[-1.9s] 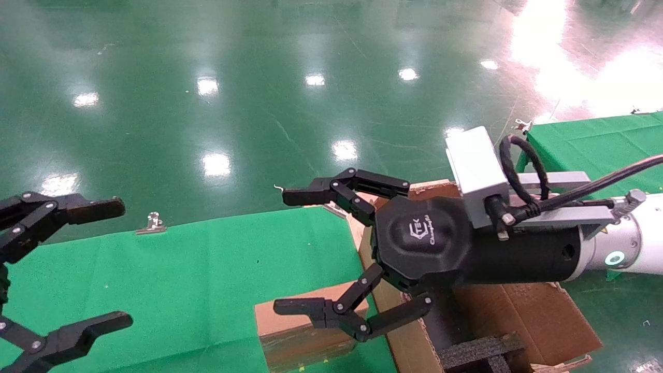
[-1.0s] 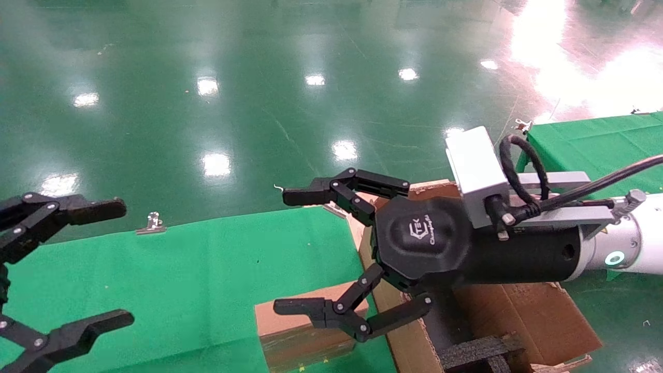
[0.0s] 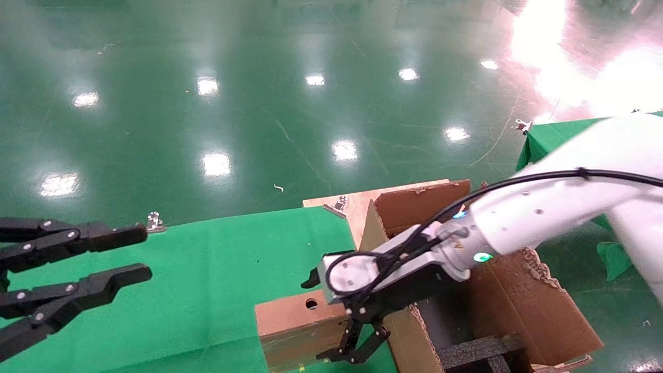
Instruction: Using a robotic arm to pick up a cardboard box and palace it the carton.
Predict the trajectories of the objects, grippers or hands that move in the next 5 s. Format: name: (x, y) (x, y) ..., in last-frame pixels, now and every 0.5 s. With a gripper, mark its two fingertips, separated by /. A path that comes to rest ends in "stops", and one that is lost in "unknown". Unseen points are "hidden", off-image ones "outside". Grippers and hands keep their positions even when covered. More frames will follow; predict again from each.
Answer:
small brown cardboard box: (311, 325) (311, 325) (311, 325) (312, 330) (313, 321) (313, 248) (342, 191) (451, 222) (516, 245) (516, 253) (517, 255)
robot's left gripper: (94, 283)/(89, 238) (97, 265)/(95, 252) (97, 266)/(95, 251) (93, 284)/(88, 236) (82, 307)/(74, 222) (74, 318)/(66, 217) stops
robot's right gripper: (317, 346)/(305, 290) (337, 340)/(317, 292) (339, 339)/(319, 294) (335, 337)/(318, 299) (329, 326)/(320, 305) (328, 236)/(323, 222) (359, 172)/(355, 156) (479, 190)/(478, 176) (528, 231)/(527, 218) (528, 239)/(531, 229) (530, 254)/(537, 249)

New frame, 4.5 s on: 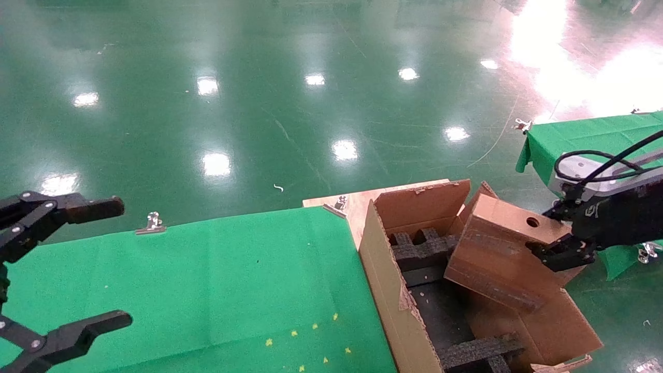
small brown cardboard box: (516, 253) (517, 255) (519, 257) (520, 259) (506, 266) (495, 277) (489, 287) (485, 293) (485, 294) (480, 295) (474, 299)
robot's right gripper: (528, 239)/(531, 229) (530, 254)/(537, 249) (530, 250)/(539, 246) (528, 244)/(537, 242) (513, 252)/(522, 250) (497, 268)/(505, 266) (488, 281)/(495, 279) (483, 292)/(489, 290) (481, 290)/(490, 288) (475, 274)/(495, 268) (448, 199)/(479, 191)

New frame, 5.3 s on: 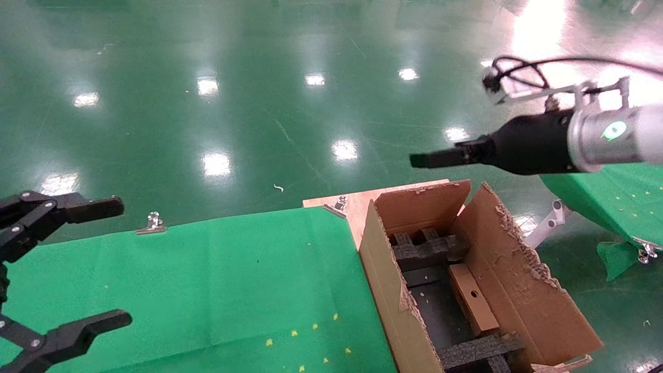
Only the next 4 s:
robot's right gripper: (422, 165)/(456, 157) (405, 159)/(439, 150) (364, 189)/(392, 171) (322, 223)/(344, 190) (292, 256)/(306, 202) (289, 284)/(293, 202) stops

